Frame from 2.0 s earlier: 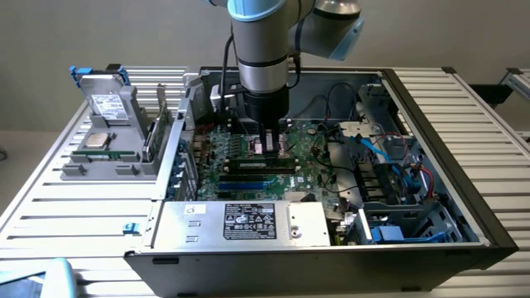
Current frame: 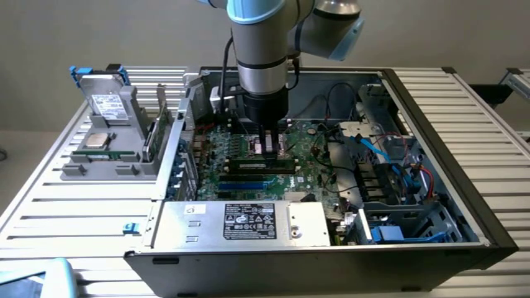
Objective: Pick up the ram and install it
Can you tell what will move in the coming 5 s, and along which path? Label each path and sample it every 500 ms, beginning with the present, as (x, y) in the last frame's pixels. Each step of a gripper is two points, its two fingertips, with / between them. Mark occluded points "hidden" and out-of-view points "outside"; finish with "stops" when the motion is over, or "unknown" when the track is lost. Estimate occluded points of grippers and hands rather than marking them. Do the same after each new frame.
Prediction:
gripper: (271, 161)/(271, 163) (271, 161)/(271, 163) (271, 161)/(272, 163) (272, 157)/(272, 162) (274, 150)/(274, 154) (274, 149)/(275, 154) (274, 149)/(275, 154) (274, 150)/(275, 153) (275, 151)/(275, 152) (277, 152)/(277, 153) (279, 155)/(279, 155)

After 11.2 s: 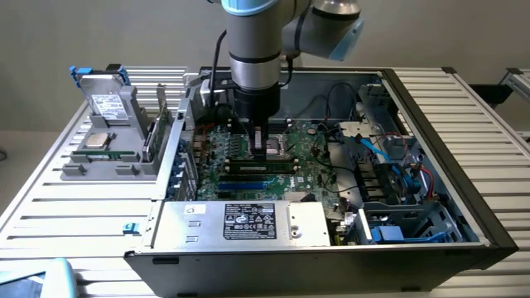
gripper: (260, 159)/(260, 159) (260, 160)/(260, 161) (259, 161)/(259, 161) (258, 162)/(258, 162) (258, 162)/(258, 163) (258, 163)/(258, 163) (258, 163)/(258, 163) (258, 160)/(258, 161) (262, 155)/(262, 155) (269, 151)/(269, 152) (269, 151)/(269, 152)

